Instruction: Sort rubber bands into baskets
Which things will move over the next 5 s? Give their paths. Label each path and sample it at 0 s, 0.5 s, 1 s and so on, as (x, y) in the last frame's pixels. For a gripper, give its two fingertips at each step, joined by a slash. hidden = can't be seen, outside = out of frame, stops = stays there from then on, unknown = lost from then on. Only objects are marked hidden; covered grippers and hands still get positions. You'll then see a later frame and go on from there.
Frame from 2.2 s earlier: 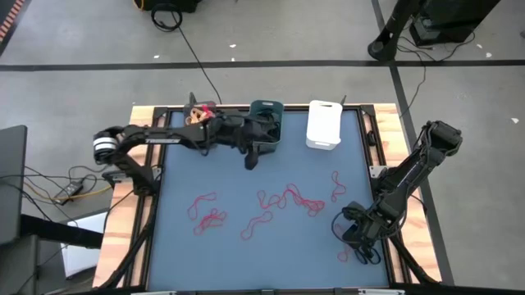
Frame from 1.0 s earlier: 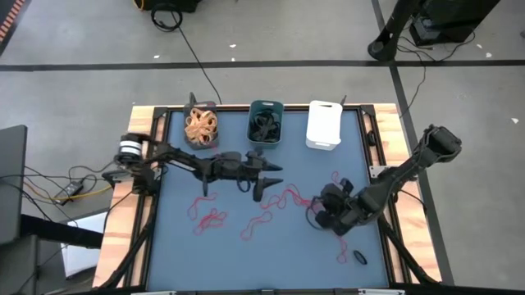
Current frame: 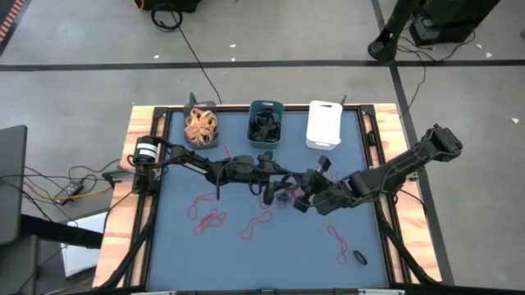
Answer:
robot's left gripper: (292, 174)/(293, 184) (292, 181)/(292, 182) (287, 154)/(287, 154) (280, 119)/(280, 119) (273, 118)/(273, 118) (271, 117)/(272, 118) (268, 120)/(268, 120) (268, 120)/(268, 121) (269, 120)/(270, 123) (262, 112)/(271, 123) (252, 102)/(263, 112)
robot's right gripper: (292, 174)/(293, 174) (291, 174)/(291, 173) (295, 183)/(299, 175) (300, 187)/(306, 179) (298, 187)/(303, 180) (298, 179)/(302, 171) (297, 179)/(300, 174) (292, 183)/(292, 182) (288, 187)/(289, 186) (289, 191)/(290, 189) (316, 198)/(316, 196)

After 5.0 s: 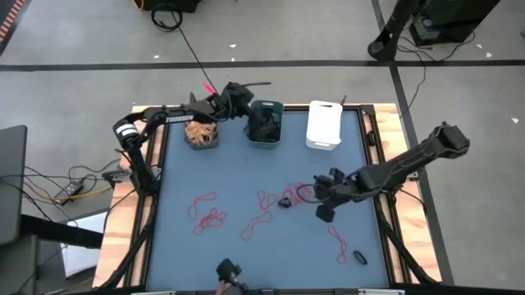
robot's left gripper: (252, 102)/(263, 112) (261, 120)/(268, 132) (237, 128)/(242, 140) (240, 127)/(243, 138) (242, 134)/(244, 138) (256, 122)/(256, 122) (271, 110)/(272, 111) (263, 109)/(269, 116) (271, 132)/(275, 143) (289, 167)/(290, 179) (294, 179)/(294, 193)
robot's right gripper: (316, 198)/(316, 196) (336, 220)/(338, 215) (340, 219)/(342, 213) (340, 219)/(342, 214) (340, 219)/(342, 215) (340, 218)/(341, 215) (340, 218)/(341, 216) (345, 226)/(347, 221) (353, 248)/(357, 240) (357, 263)/(361, 258) (349, 247)/(349, 247)

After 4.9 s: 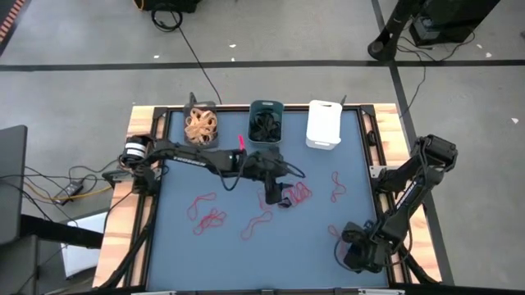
black rubber band: hidden hidden hidden hidden hidden (315, 212) (302, 206) (300, 205) (298, 193) (296, 182) (285, 152)
robot's left gripper: (292, 173)/(292, 186) (299, 194)/(297, 207) (300, 200)/(297, 213) (300, 200)/(298, 214) (301, 200)/(299, 214) (302, 200)/(300, 213) (304, 199)/(301, 213) (302, 206)/(301, 207) (302, 204)/(302, 204) (298, 185)/(298, 185) (287, 154)/(287, 154)
robot's right gripper: (353, 251)/(354, 251) (342, 241)/(342, 240) (355, 255)/(359, 244) (359, 254)/(360, 249) (336, 234)/(336, 234) (316, 211)/(316, 211) (301, 204)/(301, 204) (300, 204)/(301, 203) (303, 198)/(308, 190) (310, 198)/(318, 188) (311, 202)/(316, 194)

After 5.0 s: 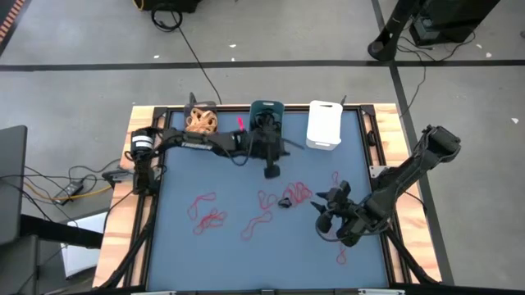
black rubber band: (284, 202) (284, 202) (284, 202) (284, 202) (283, 198) (282, 195) (281, 190) (281, 183) (282, 174) (279, 157) (272, 127)
black rubber band: (285, 152) (273, 131) (270, 130) stops
robot's left gripper: (287, 154)/(287, 154) (266, 126)/(267, 127) (260, 119)/(265, 127) (267, 136)/(271, 146) (268, 154)/(270, 165) (273, 167)/(274, 178) (279, 179)/(278, 190) (279, 182)/(279, 188) (279, 181)/(279, 181) (275, 149)/(275, 149) (261, 124)/(262, 126)
robot's right gripper: (311, 202)/(316, 194) (301, 199)/(307, 191) (290, 195)/(295, 185) (286, 201)/(289, 192) (286, 200)/(289, 192) (285, 197)/(285, 197) (285, 187)/(285, 187) (284, 186)/(284, 186) (283, 187)/(285, 184) (284, 187)/(290, 178) (283, 187)/(288, 179)

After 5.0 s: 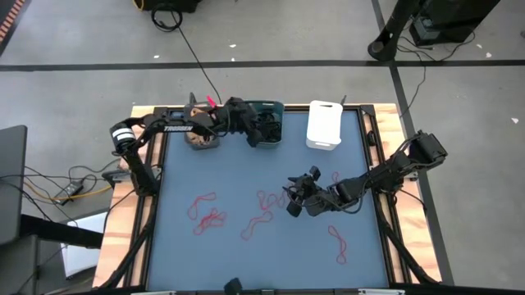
red rubber band: (200, 205) (200, 205) (200, 205) (200, 205) (200, 205) (200, 205) (218, 203) (232, 200) (236, 201) hidden hidden
robot's left gripper: (261, 124)/(262, 126) (256, 119)/(262, 127) (237, 141)/(241, 148) (219, 180)/(222, 188) (205, 190)/(209, 198) (209, 193)/(209, 194) (232, 194)/(232, 194) (239, 193)/(239, 193) (241, 192)/(241, 192) (236, 186)/(238, 191) (236, 185)/(238, 191)
robot's right gripper: (283, 187)/(288, 179) (278, 189)/(284, 179) (264, 193)/(265, 183) (248, 198)/(247, 189) (250, 200)/(250, 192) (250, 200)/(250, 193) (250, 203)/(249, 196) (244, 202)/(243, 190) (244, 195)/(244, 193) (257, 175)/(257, 174) (297, 130)/(297, 130)

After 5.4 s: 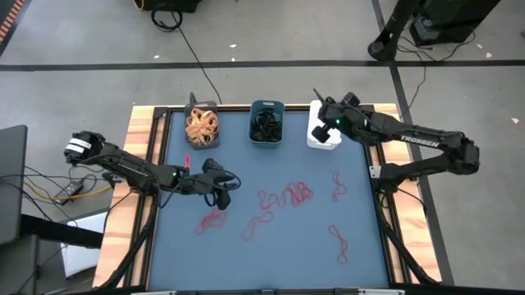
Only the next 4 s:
robot's left gripper: (235, 179)/(238, 184) (236, 181)/(239, 186) (234, 177)/(237, 182) (228, 211)/(229, 215) (213, 209)/(214, 212) (213, 205)/(215, 209) (213, 208)/(215, 212) (230, 211)/(230, 211) (251, 203)/(251, 204)
robot's right gripper: (322, 111)/(323, 111) (327, 122)/(330, 119) (317, 124)/(325, 116) (303, 147)/(308, 139) (293, 162)/(295, 154) (291, 165)/(294, 157) (291, 168)/(293, 161) (288, 170)/(290, 163) (280, 185)/(280, 179)

